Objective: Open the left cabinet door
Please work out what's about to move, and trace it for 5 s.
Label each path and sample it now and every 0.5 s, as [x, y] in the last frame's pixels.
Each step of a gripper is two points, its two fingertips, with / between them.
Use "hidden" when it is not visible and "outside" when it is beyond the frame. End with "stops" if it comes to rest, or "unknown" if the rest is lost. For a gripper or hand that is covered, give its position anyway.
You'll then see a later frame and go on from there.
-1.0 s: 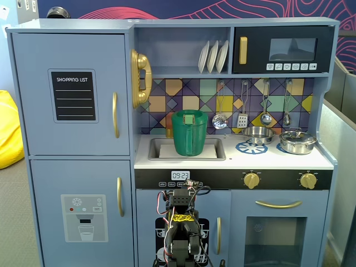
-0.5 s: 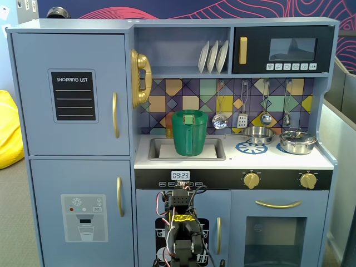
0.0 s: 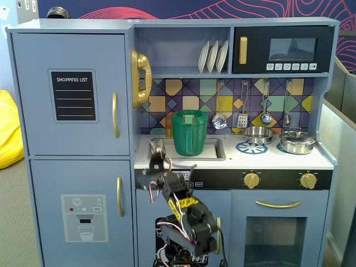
blue cabinet door with shopping list: [73, 94] [73, 94] [73, 95] [71, 97] [67, 99] [68, 99] [64, 101] [56, 104] [50, 106] stops
gripper: [148, 174]/[147, 175] [132, 119]/[124, 121] [115, 111]/[107, 114] [98, 110]/[92, 114] [99, 115]/[94, 118] [144, 118]/[139, 120] [124, 125]/[120, 127] [101, 129]/[97, 132] [91, 130]/[88, 133] [167, 177]/[165, 177] [187, 234]/[187, 234]

